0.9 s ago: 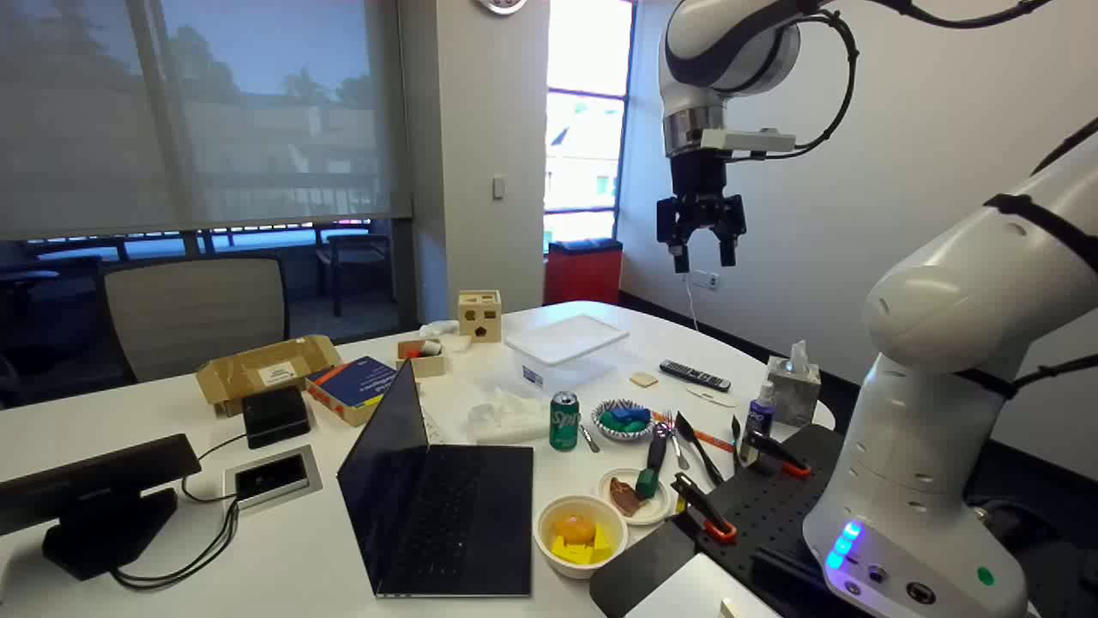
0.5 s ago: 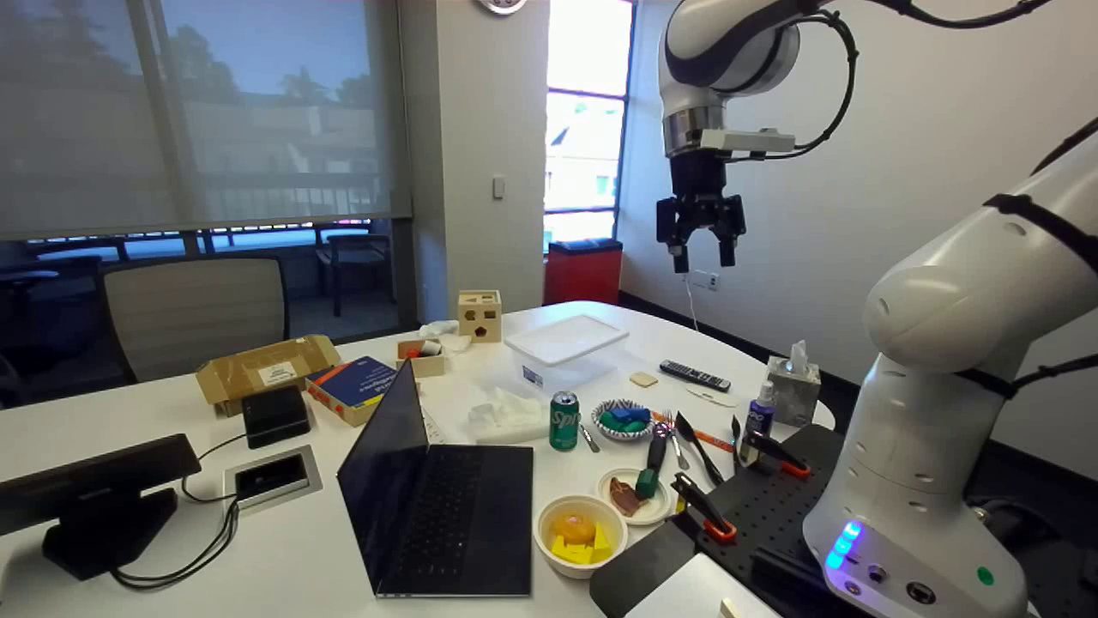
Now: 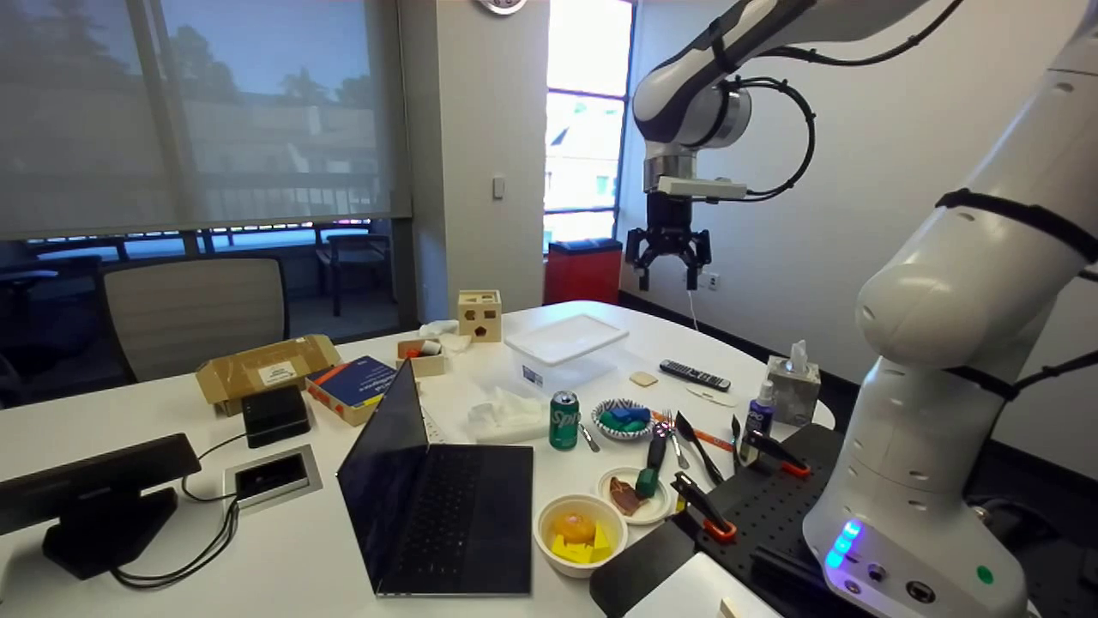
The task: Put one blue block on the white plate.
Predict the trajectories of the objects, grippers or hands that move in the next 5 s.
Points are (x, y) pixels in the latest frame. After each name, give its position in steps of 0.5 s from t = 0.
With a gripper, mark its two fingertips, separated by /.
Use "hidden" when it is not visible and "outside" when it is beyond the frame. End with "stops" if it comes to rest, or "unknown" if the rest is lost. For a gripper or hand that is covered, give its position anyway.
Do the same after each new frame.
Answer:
small blue block: (621, 415) (621, 415) (621, 415) (621, 415) (621, 415) (621, 415) (621, 415) (617, 413) (604, 405) (599, 407) (608, 429)
gripper: (688, 291)/(645, 291) (649, 334)/(607, 328) (630, 375)/(594, 368) (640, 392)/(610, 383) (645, 411)/(616, 400) (640, 414)/(612, 403) (636, 419)/(609, 408) (627, 420)/(614, 414) (616, 416)/(606, 412) (598, 411)/(588, 407) (605, 451)/(594, 446)

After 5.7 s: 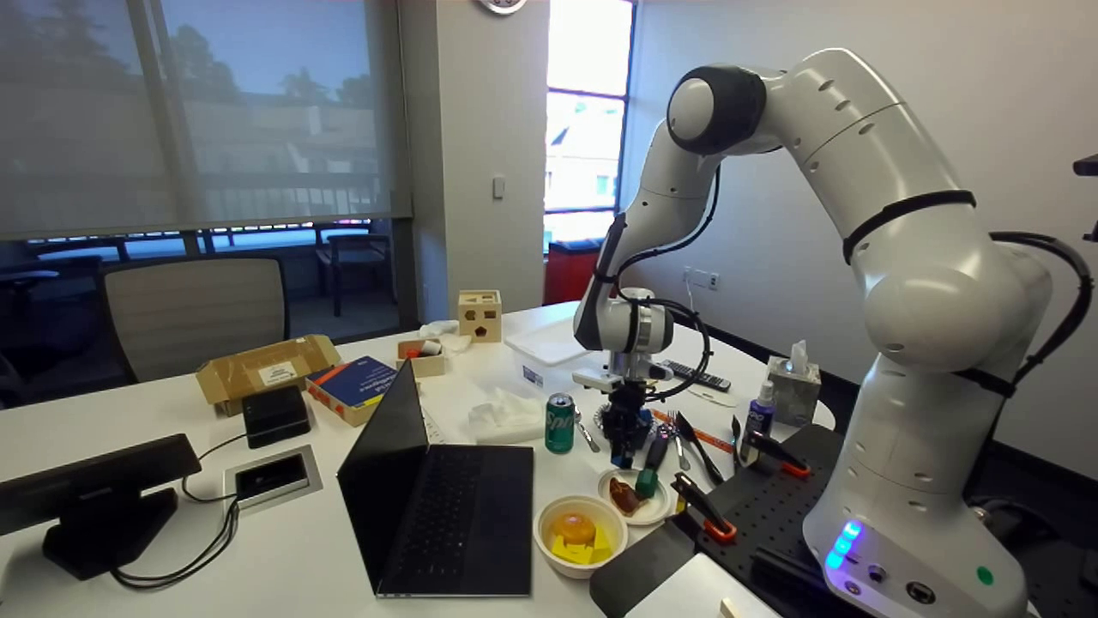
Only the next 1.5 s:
gripper: (626, 468)/(617, 463) (636, 472)/(624, 466) (640, 457)/(614, 440) (644, 411)/(613, 390)

